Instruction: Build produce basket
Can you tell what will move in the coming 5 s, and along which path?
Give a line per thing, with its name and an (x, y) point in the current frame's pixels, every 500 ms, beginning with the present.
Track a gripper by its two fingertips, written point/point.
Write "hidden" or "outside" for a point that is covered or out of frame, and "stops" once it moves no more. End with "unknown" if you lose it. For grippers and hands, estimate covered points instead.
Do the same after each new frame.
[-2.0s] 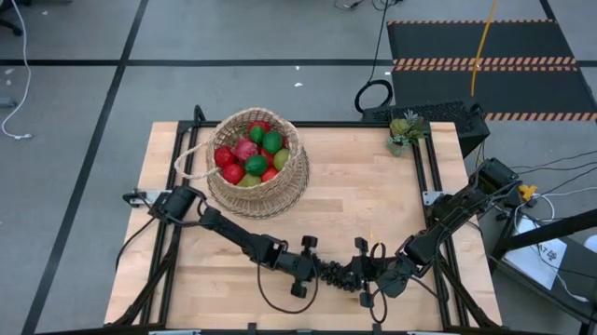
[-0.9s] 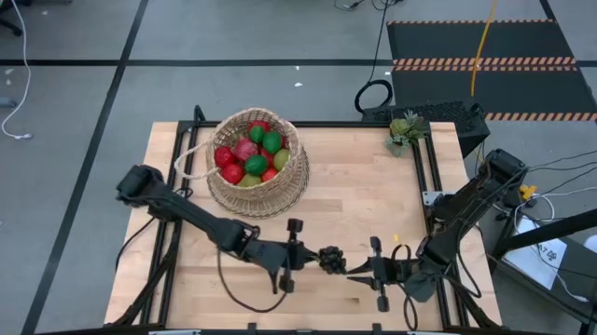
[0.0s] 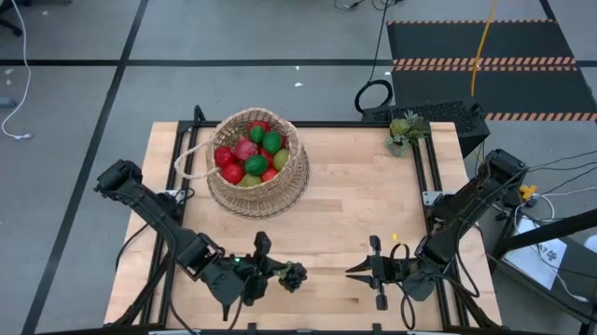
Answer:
bunch of dark grapes: (292, 275) (289, 266) (267, 240) (254, 227) (257, 223) (262, 212) (261, 191) (254, 167) (258, 164) (260, 156) (252, 133)
robot's left gripper: (286, 267)/(286, 268) (284, 257)/(284, 258) (263, 230)/(263, 231) (248, 214)/(248, 215) (248, 213)/(248, 214) (251, 204)/(251, 205) (253, 190)/(254, 190) (243, 171)/(244, 172) (245, 170)/(246, 171) (253, 154)/(254, 155) (242, 124)/(243, 125)

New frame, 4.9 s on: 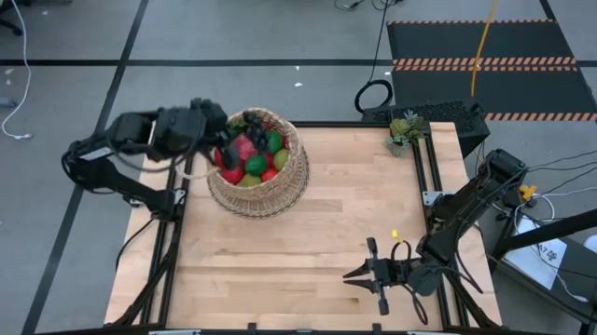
bunch of dark grapes: (253, 130) (249, 141) (264, 143) (266, 146) (263, 149) (260, 148) stops
robot's left gripper: (244, 127)/(245, 128) (240, 130)/(240, 131) (258, 126)/(258, 127) (257, 131)/(258, 132) (259, 138)/(259, 139) (243, 137)/(245, 143) (242, 138)/(247, 150) (225, 154)/(226, 158) (246, 214)/(246, 215) (256, 240)/(256, 241) (249, 233)/(249, 234)
robot's right gripper: (344, 282)/(344, 279) (340, 276)/(340, 273) (342, 278)/(342, 275) (342, 278)/(342, 275) (342, 278)/(342, 275) (342, 278)/(342, 275) (343, 280)/(342, 277) (342, 280)/(342, 276) (342, 265)/(341, 261) (349, 246)/(349, 242) (358, 223)/(358, 220)

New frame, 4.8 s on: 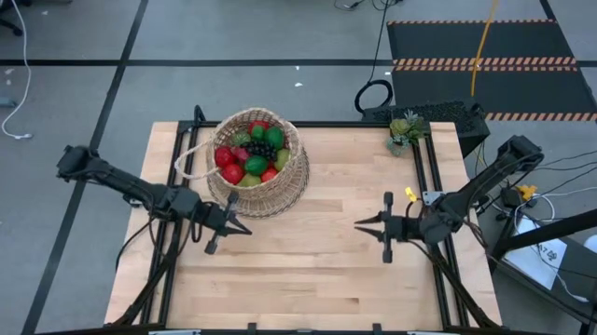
robot's left gripper: (252, 235)/(252, 236) (245, 232)/(245, 233) (241, 225)/(240, 225) (240, 216)/(240, 216) (236, 212)/(236, 212) (236, 209)/(236, 209) stops
robot's right gripper: (354, 228)/(354, 224) (362, 219)/(363, 216) (367, 216)/(367, 213) (367, 216)/(367, 213) (367, 216)/(367, 214) (370, 213)/(370, 210) (379, 216)/(379, 215) (377, 210)/(377, 210) (375, 202)/(375, 202) (374, 204)/(374, 204) (372, 195)/(372, 195)

